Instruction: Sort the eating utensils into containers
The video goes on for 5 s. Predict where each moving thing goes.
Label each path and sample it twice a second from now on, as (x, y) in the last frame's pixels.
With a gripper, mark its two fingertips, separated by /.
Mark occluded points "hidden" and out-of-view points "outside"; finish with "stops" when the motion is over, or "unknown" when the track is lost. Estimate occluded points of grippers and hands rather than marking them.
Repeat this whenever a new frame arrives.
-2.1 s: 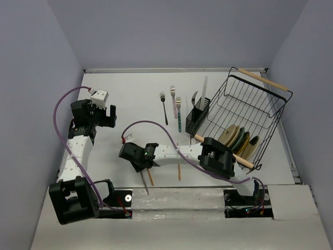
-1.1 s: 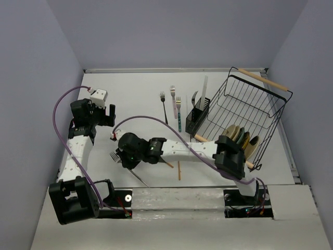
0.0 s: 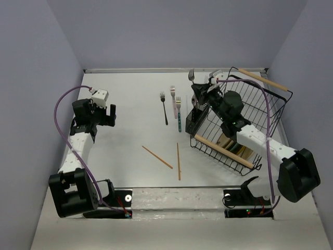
silver fork: (195, 91) (193, 103) (193, 107) (194, 108) (194, 108) (194, 108) (194, 108) (194, 108) hidden (194, 108) (194, 108)
wooden chopstick: (158, 157) (158, 157) (158, 157) (158, 157) (158, 157) (158, 157) (158, 157) (151, 156) (150, 123) (188, 88) (208, 84)
robot's right gripper: (191, 85)/(191, 85) (190, 98)/(191, 98) (187, 103)/(195, 98) (187, 84)/(193, 81) (163, 149)/(168, 146) (152, 158)/(159, 151) (155, 155)/(156, 155) (150, 156)/(150, 156) (134, 126)/(134, 126) (204, 75)/(204, 75) (210, 82)/(210, 82)

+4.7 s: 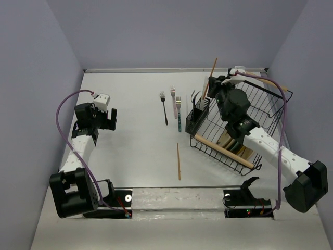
wooden chopstick: (210, 79) (206, 88) (203, 95) (201, 100) hidden (201, 100) stops
wooden chopstick: (178, 161) (178, 161) (178, 161) (178, 161) (178, 161) (178, 161) (178, 161) (175, 161) (167, 164) (151, 152) (194, 88)
robot's right gripper: (210, 76)/(210, 76) (209, 82)/(209, 82) (205, 92)/(205, 92) (206, 89)/(212, 88) (155, 127)/(161, 123) (169, 156)/(176, 153) (175, 158)/(181, 156) (172, 159)/(172, 159) (164, 158)/(164, 158) (148, 149)/(148, 149) (188, 79)/(188, 79)

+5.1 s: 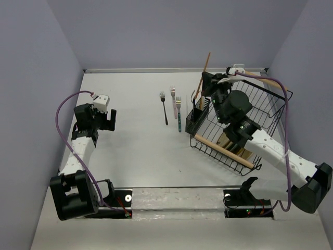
wooden chopstick: (202, 76) (205, 84) (206, 89) (205, 94) (202, 99) (202, 100) (202, 100) (202, 100) (202, 100) (202, 100) hidden
small black fork: (164, 108) (164, 108) (164, 108) (164, 108) (164, 108) (164, 108) (164, 108) (162, 108) (149, 110) (146, 84) (146, 85)
robot's left gripper: (98, 116)/(114, 120) (98, 116)/(114, 120) (98, 117)/(114, 121) (98, 117)/(115, 121) (111, 106)/(126, 112) (153, 96)/(164, 102) (158, 101)/(169, 107) (162, 103)/(164, 104) (152, 106)/(152, 106) (150, 78)/(150, 78) (150, 78)/(150, 78)
robot's right gripper: (202, 72)/(202, 72) (209, 80)/(209, 80) (208, 85)/(208, 85) (202, 92)/(204, 92) (203, 86)/(209, 86) (205, 87)/(212, 87) (206, 92)/(212, 91) (208, 93)/(214, 92) (208, 95)/(215, 94) (195, 97)/(202, 94) (159, 94)/(167, 89)

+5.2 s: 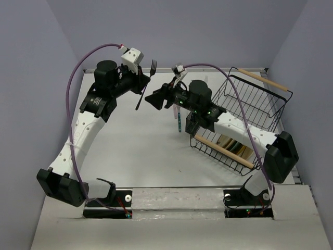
small black fork: (146, 85) (148, 89) (163, 87) (182, 88) (197, 98) (193, 109) stops
robot's left gripper: (150, 78)/(150, 78) (152, 81)/(152, 81) (150, 83)/(151, 83) (130, 76)/(148, 85) (130, 82)/(147, 91) (131, 83)/(147, 91) (134, 84)/(150, 93) (161, 96)/(172, 101) (168, 91)/(177, 94) (167, 96)/(175, 99) (169, 98)/(177, 101)
robot's right gripper: (146, 96)/(153, 91) (141, 91)/(147, 88) (141, 90)/(141, 90) (176, 87)/(176, 87) (191, 98)/(191, 98) (190, 104)/(192, 104) (191, 103)/(197, 101) (192, 98)/(205, 92) (194, 107)/(207, 101) (196, 109)/(209, 103) (197, 111)/(210, 105)

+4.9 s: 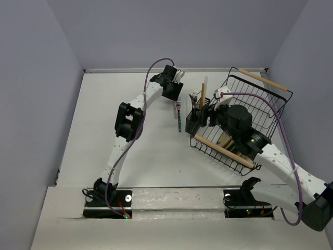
pink-handled fork: (174, 102) (172, 103) (170, 104) (166, 101) (161, 90) (155, 75) (152, 80) (151, 84) (151, 85) (150, 87) (167, 87)
green-handled fork: (179, 114) (175, 114) (171, 115) stops
robot's left gripper: (169, 97)/(177, 100) (172, 100)/(176, 102) (171, 103)/(173, 104) (168, 106)/(169, 106) (161, 99)/(163, 99) (156, 74)/(158, 74) (149, 81)/(151, 83) (152, 85)/(153, 86) (152, 85)/(153, 87) (151, 88)/(152, 89) (147, 84)/(161, 97)
robot's right gripper: (197, 111)/(210, 105) (199, 111)/(212, 105) (200, 111)/(213, 105) (200, 110)/(214, 105) (199, 112)/(213, 105) (186, 92)/(197, 86) (158, 81)/(165, 77) (151, 79)/(157, 76) (151, 77)/(153, 77) (148, 79)/(148, 79) (164, 80)/(164, 80)

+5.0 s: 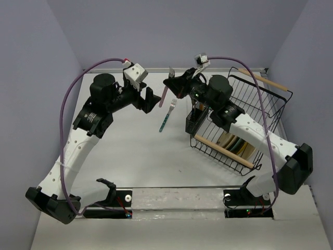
pink-handled fork: (166, 87) (199, 94) (197, 102) (194, 105) (191, 106) stops
green-handled fork: (168, 115) (168, 115) (168, 115) (168, 115) (168, 115) (167, 116) (166, 118) (158, 94) (150, 90) (150, 94) (152, 98)
robot's left gripper: (147, 84)/(161, 97) (144, 87)/(159, 99) (144, 91)/(159, 102) (146, 97)/(161, 107) (154, 113)/(166, 121) (166, 114)/(172, 118) (167, 117)/(168, 118) (159, 94)/(160, 95) (150, 90)/(152, 91) (152, 94)/(153, 95) (153, 98)/(155, 99)
robot's right gripper: (164, 80)/(164, 80) (196, 87)/(196, 87) (194, 95)/(194, 95) (193, 104)/(193, 104) (190, 108)/(198, 106) (193, 108)/(202, 105) (196, 107)/(205, 103) (189, 110)/(198, 104) (167, 95)/(175, 91) (152, 90)/(158, 88) (148, 88)/(148, 88)

